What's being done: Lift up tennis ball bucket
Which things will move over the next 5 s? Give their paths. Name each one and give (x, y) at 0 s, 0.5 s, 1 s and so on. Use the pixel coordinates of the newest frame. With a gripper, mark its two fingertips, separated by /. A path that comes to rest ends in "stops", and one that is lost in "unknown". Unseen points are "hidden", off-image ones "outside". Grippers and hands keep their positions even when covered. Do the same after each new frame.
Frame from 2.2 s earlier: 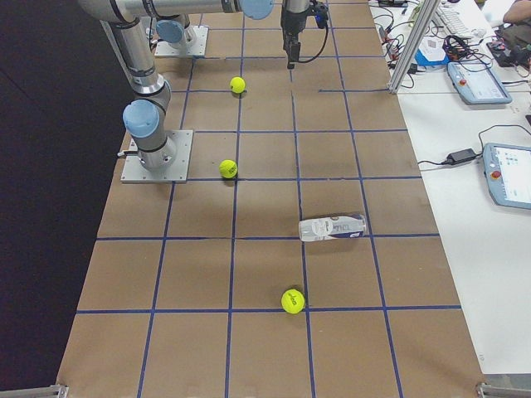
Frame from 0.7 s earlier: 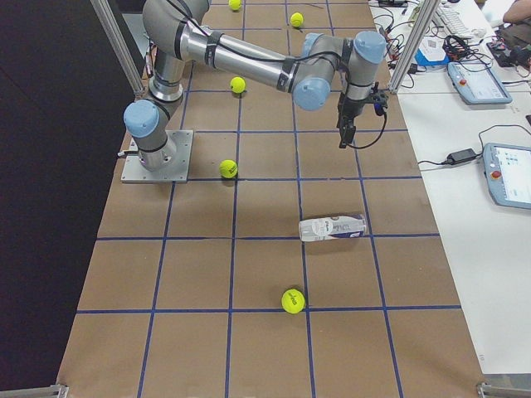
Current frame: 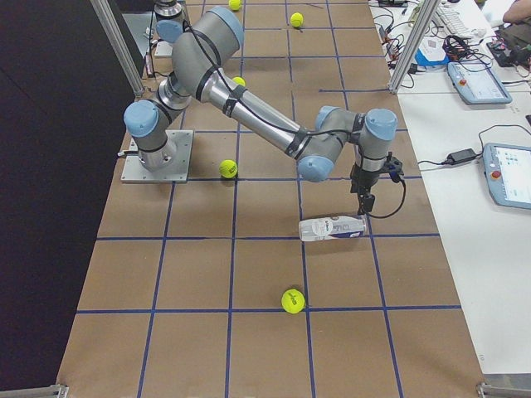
clear tennis ball can with white label: (333, 228) (333, 228) (333, 228) (334, 219) (336, 207) (337, 175) (334, 126) (320, 105) (305, 85) (297, 77) (295, 77)
robot's right gripper: (354, 194)/(360, 215) (356, 211)/(364, 232) (354, 214)/(361, 235) (352, 216)/(359, 237) (353, 211)/(360, 227) (359, 158)/(370, 172) (343, 102)/(357, 110) (317, 76)/(332, 78) (295, 61)/(308, 60) (286, 63)/(301, 61) (288, 61)/(306, 59)

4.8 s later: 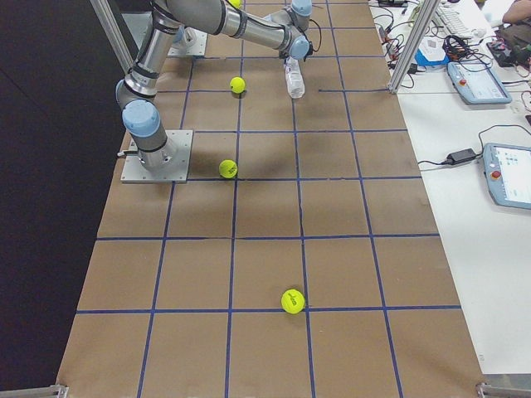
robot's left gripper: outside outside outside outside outside/(288, 0) (285, 27)/(288, 33) (286, 45)/(290, 47) (288, 53)/(293, 51) (292, 60)/(296, 59) stops
robot's right gripper: (285, 62)/(303, 61) (293, 60)/(312, 60) (299, 62)/(317, 69) (298, 63)/(310, 78) (298, 64)/(302, 82) (295, 64)/(296, 81) (295, 56)/(297, 74) (292, 48)/(295, 67) (291, 58)/(294, 76) (297, 71)/(301, 87) (300, 71)/(303, 88)

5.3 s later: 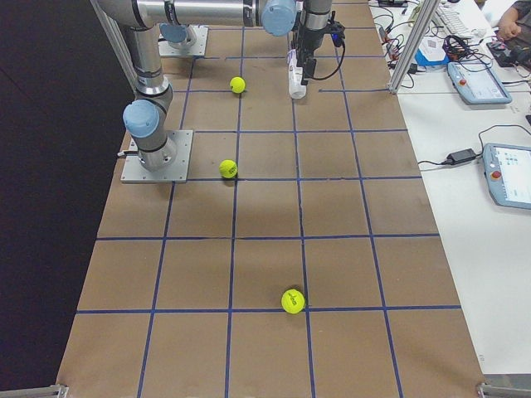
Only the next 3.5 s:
clear tennis ball can with white label: (297, 74) (307, 62) (316, 50) (321, 45) (321, 48) stops
robot's left gripper: (297, 59)/(298, 59) (306, 46)/(306, 45) (322, 28)/(322, 28) (325, 20)/(325, 21) (326, 28)/(326, 29) (326, 38)/(326, 39) (327, 33)/(327, 40) (321, 5)/(323, 16)
robot's right gripper: (299, 68)/(303, 85) (296, 66)/(300, 83) (292, 62)/(296, 80) (294, 57)/(298, 74) (301, 52)/(304, 69) (299, 45)/(302, 63) (298, 49)/(302, 67) (298, 50)/(301, 68)

